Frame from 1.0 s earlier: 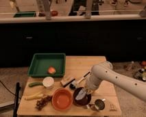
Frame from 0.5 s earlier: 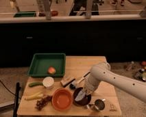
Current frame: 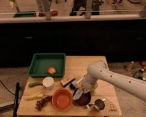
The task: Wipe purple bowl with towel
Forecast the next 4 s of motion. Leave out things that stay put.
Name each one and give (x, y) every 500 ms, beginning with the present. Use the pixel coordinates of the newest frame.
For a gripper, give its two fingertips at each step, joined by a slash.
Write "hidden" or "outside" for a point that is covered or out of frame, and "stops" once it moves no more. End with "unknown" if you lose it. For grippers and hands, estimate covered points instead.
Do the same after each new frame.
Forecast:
light blue towel: (78, 94) (75, 97) (75, 105) (81, 104) (81, 99) (77, 96) (74, 100) (77, 104) (82, 103)
robot's right gripper: (83, 93)/(82, 92) (79, 96)/(77, 95) (80, 103)/(78, 102) (87, 102)/(85, 101) (87, 96)/(86, 95) (81, 94)/(80, 93) (77, 97)/(76, 96) (81, 102)/(80, 101) (87, 102)/(86, 100)

